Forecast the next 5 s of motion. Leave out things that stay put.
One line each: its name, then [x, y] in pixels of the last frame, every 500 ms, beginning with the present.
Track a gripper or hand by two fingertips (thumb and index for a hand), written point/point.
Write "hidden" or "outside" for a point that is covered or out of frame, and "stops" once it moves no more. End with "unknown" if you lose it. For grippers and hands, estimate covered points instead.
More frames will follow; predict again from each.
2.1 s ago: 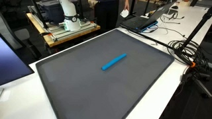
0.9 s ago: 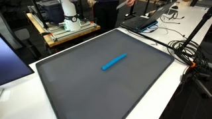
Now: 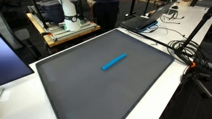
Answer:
white dough scraper: hidden hidden hidden hidden hidden [115, 6] [115, 8] [114, 10] [113, 15] [112, 18] [112, 18]
hand on the right: outside outside outside outside outside [123, 6]/[124, 9] [122, 2]/[123, 4] [121, 3]/[123, 5] [121, 5]/[122, 7] stops
gripper: outside outside outside outside outside [111, 8]/[112, 8] [111, 11]/[112, 11] [111, 12]/[112, 12] [110, 20]/[110, 20] stops

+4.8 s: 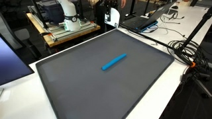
white dough scraper: [112, 18] [113, 17] [117, 15] [123, 16] [127, 24] [125, 31] [123, 38] [122, 42] [123, 46] [124, 50] [124, 52]
gripper: [109, 21]/[110, 21] [109, 21]/[110, 21] [114, 20]/[115, 20] [121, 20]/[121, 20] [124, 27]/[125, 27] [122, 37]/[122, 37] [120, 42]/[120, 42] [120, 43]/[120, 43] [120, 47]/[121, 47] [121, 51]/[121, 51] [121, 53]/[122, 53]

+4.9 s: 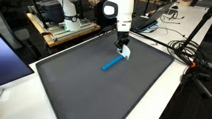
white dough scraper: [124, 52] [123, 52] [123, 53] [123, 53] [122, 52] [119, 51] [116, 49] [117, 47] [117, 50] [117, 54] [117, 56]
gripper: [121, 53]/[122, 52] [121, 53]/[121, 53] [121, 54]/[121, 54] [121, 54]/[121, 54] [120, 53]/[121, 53] [117, 52]/[117, 52] [113, 50]/[114, 50] [115, 49]/[116, 48] [114, 51]/[115, 51] [115, 55]/[115, 55] [115, 56]/[115, 56]

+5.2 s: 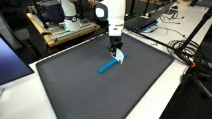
white dough scraper: [118, 56] [118, 57] [118, 56] [118, 56] [116, 57] [114, 55] [111, 54] [111, 54] [111, 54] [111, 56] [111, 58]
gripper: [115, 56]/[115, 56] [114, 57]/[115, 57] [116, 57]/[116, 57] [116, 56]/[116, 56] [113, 58]/[113, 58] [111, 55]/[112, 55] [108, 55]/[108, 55] [108, 55]/[108, 55] [108, 55]/[108, 55] [108, 56]/[108, 55] [108, 59]/[109, 59]

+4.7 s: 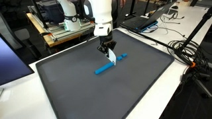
white dough scraper: [111, 57] [112, 60] [111, 62] [111, 63] [111, 63] [111, 63] [112, 62] [113, 60] [114, 58] [114, 54] [107, 56]
gripper: [108, 57]/[109, 57] [109, 60]/[109, 60] [108, 62]/[108, 62] [108, 63]/[108, 63] [108, 63]/[108, 63] [108, 63]/[109, 63] [109, 62]/[109, 62] [109, 61]/[110, 61] [111, 59]/[111, 58] [112, 55]/[113, 55] [103, 57]/[104, 57]

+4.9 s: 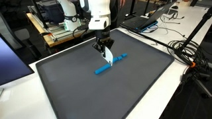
white dough scraper: [107, 56] [105, 61] [104, 64] [104, 65] [105, 64] [106, 63] [105, 64] stops
gripper: [105, 57]/[105, 57] [101, 61]/[102, 60] [101, 64]/[101, 64] [101, 65]/[102, 65] [102, 64]/[103, 64] [102, 63]/[103, 63] [102, 64]/[102, 64] stops

